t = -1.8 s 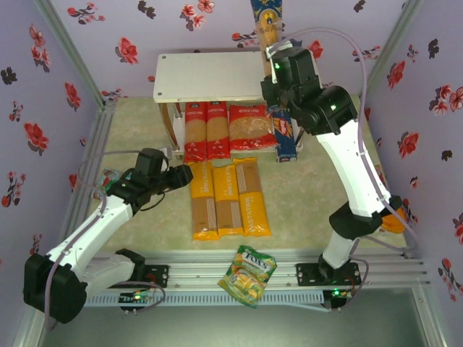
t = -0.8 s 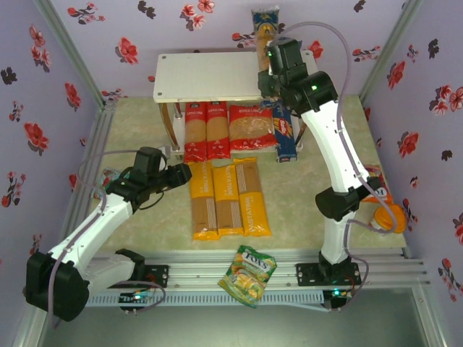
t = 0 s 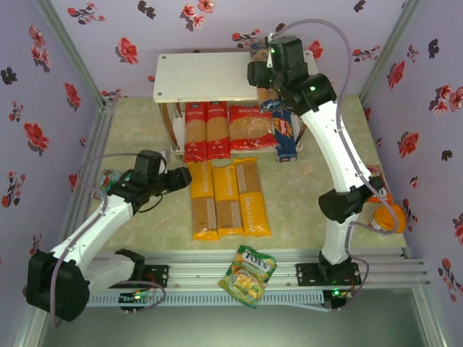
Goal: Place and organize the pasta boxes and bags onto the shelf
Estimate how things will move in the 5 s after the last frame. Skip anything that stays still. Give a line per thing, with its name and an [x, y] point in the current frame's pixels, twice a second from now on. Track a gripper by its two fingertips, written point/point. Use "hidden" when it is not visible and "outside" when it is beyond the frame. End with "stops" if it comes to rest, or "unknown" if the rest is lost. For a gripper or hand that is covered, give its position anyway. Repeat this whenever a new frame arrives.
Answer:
yellow spaghetti bag: [203, 200] [203, 200] [203, 200] [203, 200] [207, 200] [208, 199] [204, 188] [199, 175] [193, 162] [186, 87] [185, 62]
robot's left gripper: [175, 180]/[188, 175] [183, 201]/[202, 198] [190, 212]/[210, 209] [191, 212]/[212, 209] [200, 208]/[221, 204] [201, 208]/[216, 206] [209, 205]/[213, 204] [199, 217]/[203, 216] [188, 174]/[193, 174] [183, 92]/[188, 92] [181, 78]/[185, 76]
robot's right gripper: [255, 69]/[273, 69] [238, 100]/[263, 88] [228, 181]/[248, 172] [225, 180]/[245, 172] [224, 181]/[244, 173] [223, 183]/[244, 175] [223, 183]/[244, 175] [226, 179]/[248, 172] [243, 165]/[265, 161] [236, 175]/[257, 170] [229, 180]/[250, 174]

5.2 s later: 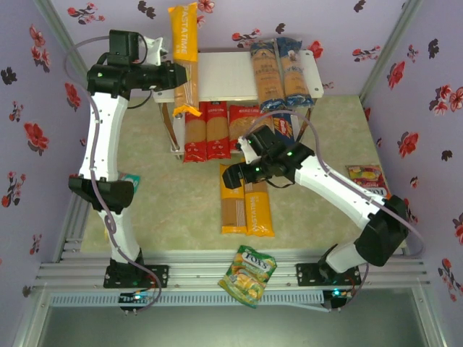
yellow spaghetti bag: [185, 60] [193, 72] [195, 74] [197, 75] [197, 75] stops
robot's left gripper: [183, 77]/[187, 76] [182, 78]/[190, 76] [181, 76]/[191, 75] [187, 82]/[197, 81] [190, 78]/[200, 76] [200, 75]/[208, 74] [172, 66]/[185, 65] [156, 156]/[171, 156] [168, 175]/[185, 172] stops
robot's right gripper: [227, 181]/[248, 175] [225, 181]/[245, 176] [224, 182]/[244, 176] [224, 182]/[245, 176] [224, 182]/[245, 177] [226, 184]/[247, 179] [226, 185]/[247, 179] [230, 204]/[253, 199] [223, 208]/[246, 205] stops

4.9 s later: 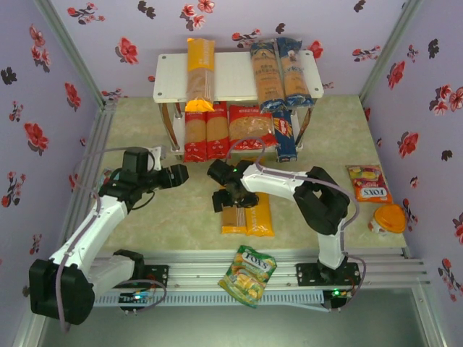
yellow spaghetti bag: [233, 199] [233, 199] [233, 199] [232, 200] [232, 198] [239, 185] [230, 125] [214, 67] [220, 58] [229, 60] [234, 64]
robot's left gripper: [171, 175]/[187, 171] [169, 177]/[184, 173] [169, 178]/[183, 174] [169, 177]/[183, 173] [168, 172]/[181, 167] [162, 165]/[176, 160] [162, 164]/[175, 158] [160, 164]/[174, 158] [159, 166]/[173, 160] stops
robot's right gripper: [222, 209]/[246, 205] [219, 210]/[243, 206] [226, 210]/[238, 208] [229, 212]/[231, 211] [229, 210]/[232, 209] [248, 206]/[251, 205] [234, 142]/[237, 140] [210, 88]/[214, 86] [231, 64]/[235, 63] [233, 76]/[237, 75] [235, 78]/[239, 77]

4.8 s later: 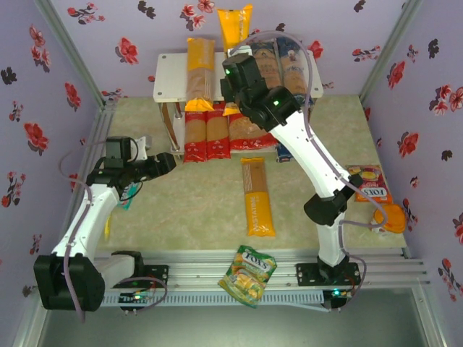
yellow spaghetti bag: [234, 60] [234, 70] [234, 74] stops
yellow spaghetti bag: [257, 197] [257, 197] [257, 197] [257, 197] [257, 197] [257, 197] [257, 197] [246, 195] [231, 193] [227, 194] [226, 194]
robot's left gripper: [161, 167]/[174, 161] [161, 167]/[174, 161] [160, 166]/[173, 161] [159, 168]/[173, 162] [164, 188]/[176, 183] [169, 193]/[183, 188] [169, 194]/[183, 189] [167, 194]/[182, 189] [165, 195]/[180, 190] [167, 184]/[183, 182] [197, 193]/[216, 202]
robot's right gripper: [234, 79]/[238, 78] [235, 75]/[240, 75] [232, 71]/[241, 72] [224, 60]/[236, 61] [266, 106]/[278, 103] [271, 219]/[289, 217] [255, 202]/[276, 203] [247, 202]/[267, 202] [221, 208]/[239, 206] [217, 207]/[238, 204] [246, 196]/[269, 194]

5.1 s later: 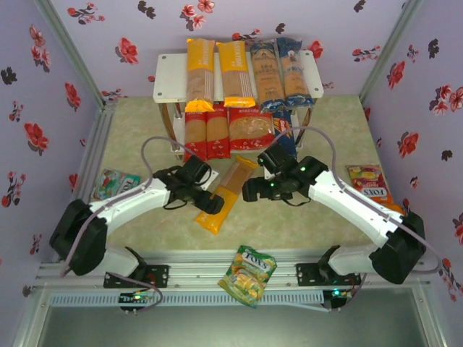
yellow spaghetti bag: [226, 194] [226, 194] [227, 194] [232, 193] [235, 198] [224, 200] [195, 188] [151, 167] [133, 130] [148, 98] [157, 77]
robot's left gripper: [199, 194]/[218, 205] [209, 199]/[226, 211] [210, 203]/[228, 215] [219, 208]/[227, 215] [224, 212]/[225, 213] [210, 217]/[211, 218] [183, 206]/[185, 207] [146, 194]/[148, 194] [126, 161]/[129, 161] [143, 117]/[145, 117] [153, 107]/[156, 107]
robot's right gripper: [248, 195]/[271, 194] [254, 195]/[278, 194] [256, 195]/[281, 195] [257, 196]/[282, 195] [258, 195]/[283, 194] [262, 188]/[287, 187] [262, 184]/[287, 182] [263, 183]/[288, 180] [261, 179]/[285, 175] [254, 171]/[278, 167] [249, 169]/[273, 165]

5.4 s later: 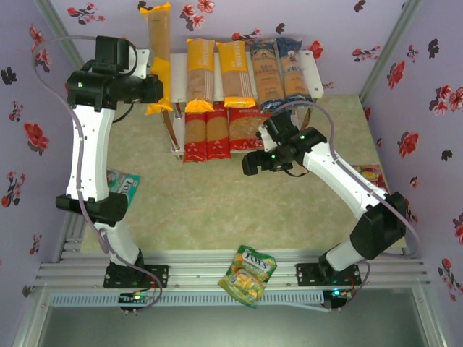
yellow spaghetti bag: [159, 59] [167, 56] [173, 72] stops
robot's left gripper: [157, 90]/[159, 90] [163, 86]/[166, 86] [164, 79]/[174, 79] [173, 81]/[182, 81] [163, 85]/[180, 85] [156, 88]/[175, 87] [164, 88]/[181, 87] [163, 84]/[182, 83] [122, 86]/[152, 84] [113, 121]/[142, 116] [107, 140]/[136, 132]
robot's right gripper: [248, 169]/[271, 166] [247, 169]/[271, 166] [248, 169]/[271, 166] [249, 172]/[273, 169] [251, 171]/[275, 168] [252, 169]/[276, 167] [252, 167]/[276, 165] [255, 165]/[279, 163] [264, 161]/[289, 161] [317, 154]/[346, 164] [354, 163]/[383, 182]

